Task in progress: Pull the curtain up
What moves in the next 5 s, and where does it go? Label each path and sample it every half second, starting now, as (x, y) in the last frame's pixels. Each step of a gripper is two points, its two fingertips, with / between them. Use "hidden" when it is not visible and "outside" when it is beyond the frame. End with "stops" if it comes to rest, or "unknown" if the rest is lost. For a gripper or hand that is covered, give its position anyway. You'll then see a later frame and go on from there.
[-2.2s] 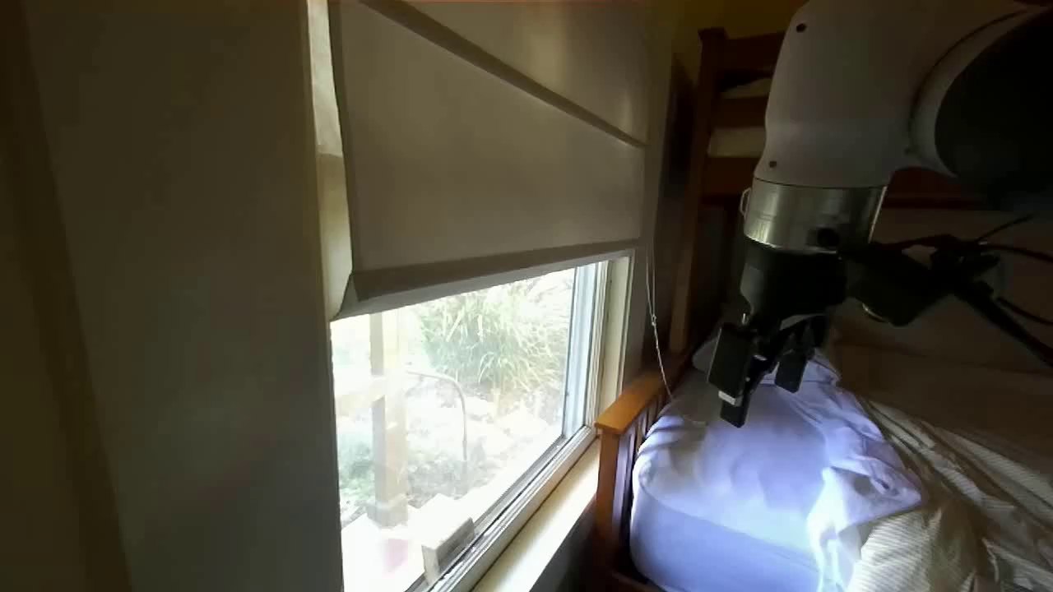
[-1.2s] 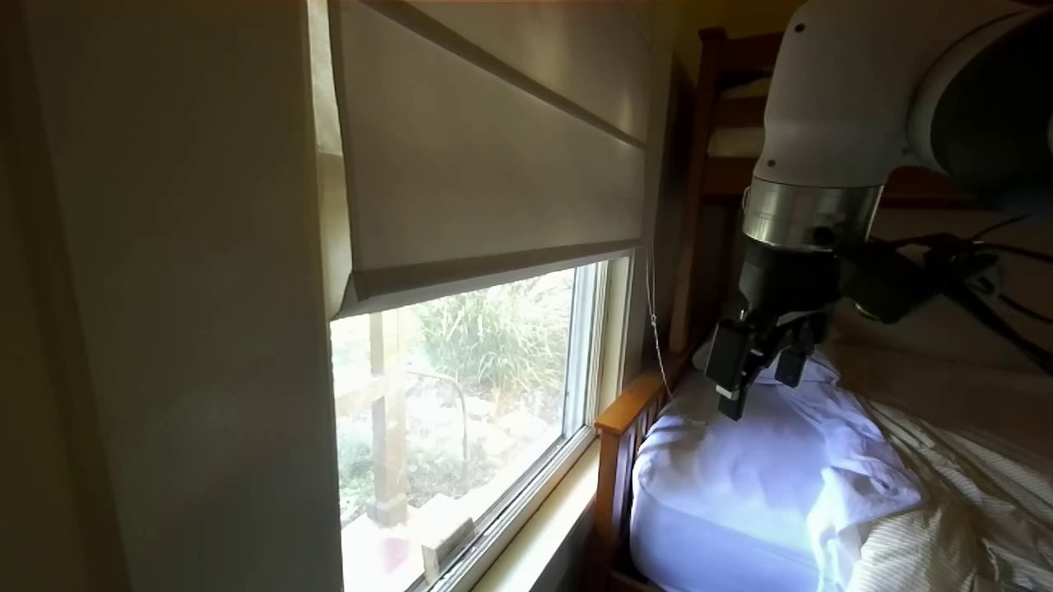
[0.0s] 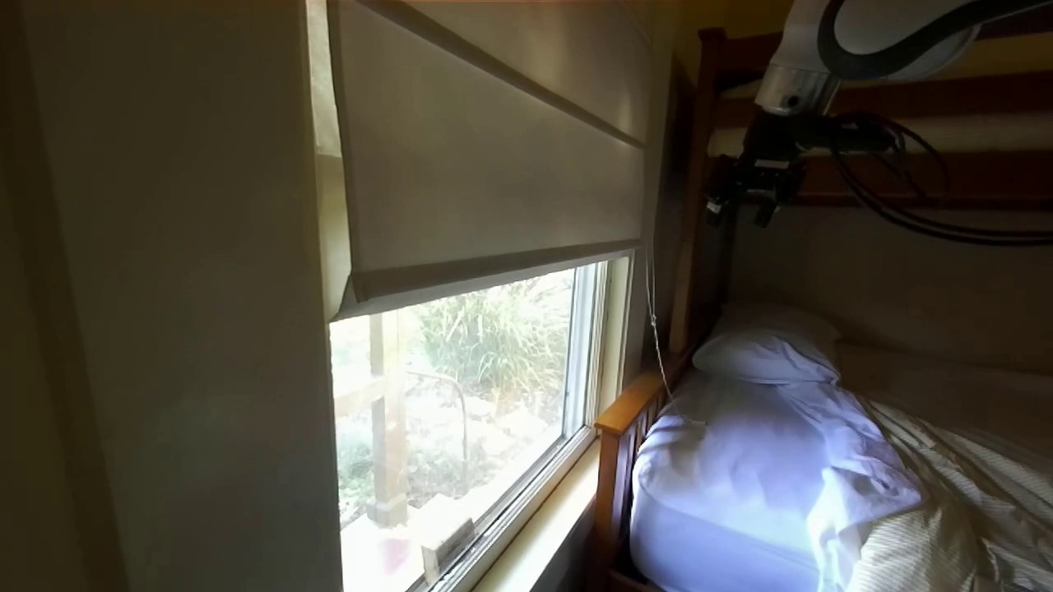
gripper: (757, 225)/(713, 227) (758, 221)/(716, 223) (769, 182)/(738, 184) (743, 125)/(719, 119) (745, 133)/(718, 130) (737, 135)/(708, 140) (723, 141)/(694, 144) (715, 170)/(689, 171) (714, 175)/(688, 175) (695, 175)/(673, 170) (695, 175)/(672, 170)

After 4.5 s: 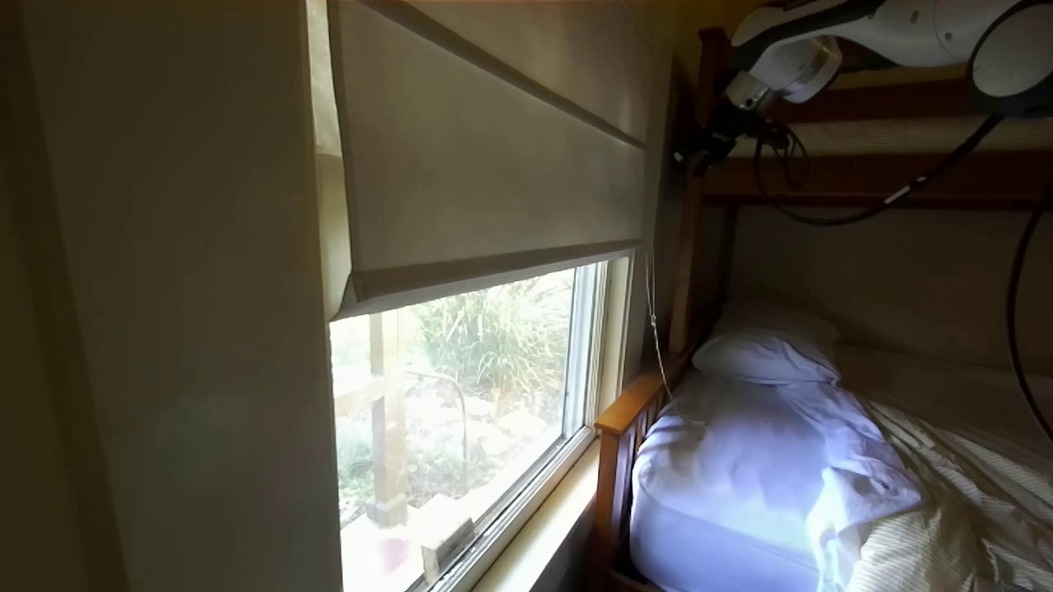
thin white pull cord: (652, 252) (652, 252) (652, 252) (652, 252) (652, 252) (652, 252) (651, 252) (656, 251) (665, 249) (673, 248) (681, 247)
gripper: (695, 176)/(673, 170) (695, 175)/(673, 170) (684, 176)/(663, 171) (670, 175)/(652, 173) (660, 174)/(643, 172) (652, 179)/(641, 178) (643, 175)/(641, 175) (650, 176)/(650, 176) (661, 183)/(661, 183) (667, 198)/(666, 198) (680, 217)/(680, 217)

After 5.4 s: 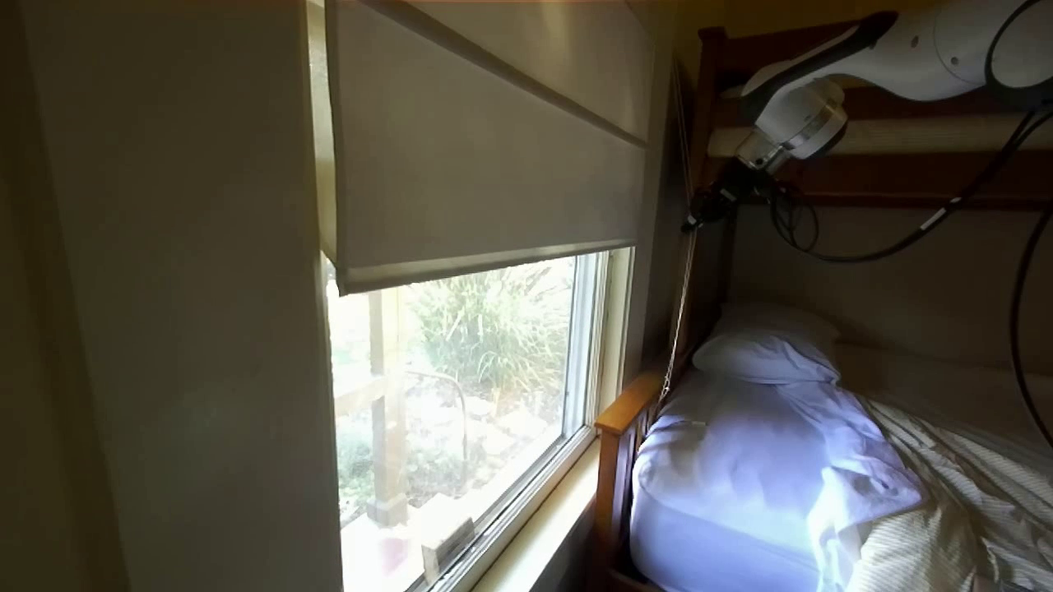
thin white pull cord: (688, 247) (691, 247) (686, 247) (680, 248) (675, 248) (675, 248) (673, 248) (659, 248) stops
gripper: (686, 235)/(685, 235) (688, 242)/(688, 241) (679, 240)/(678, 240) (655, 246)/(654, 245) (669, 245)/(668, 245) (669, 245)/(669, 245) (669, 245)/(668, 245) (655, 244)/(654, 243) (649, 244)/(649, 243) stops

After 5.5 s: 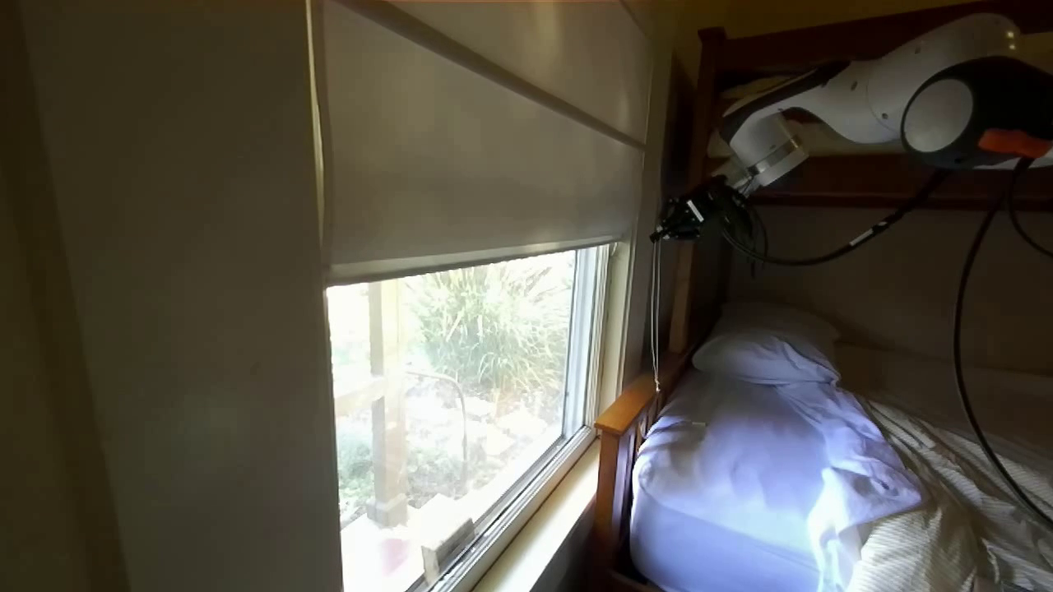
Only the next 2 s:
thin white pull cord: (658, 248) (692, 244) (698, 240) (679, 242) (643, 250)
gripper: (652, 243)/(652, 242) (692, 230)/(692, 230) (692, 218)/(692, 218) (680, 216)/(679, 215) (708, 221)/(699, 220)

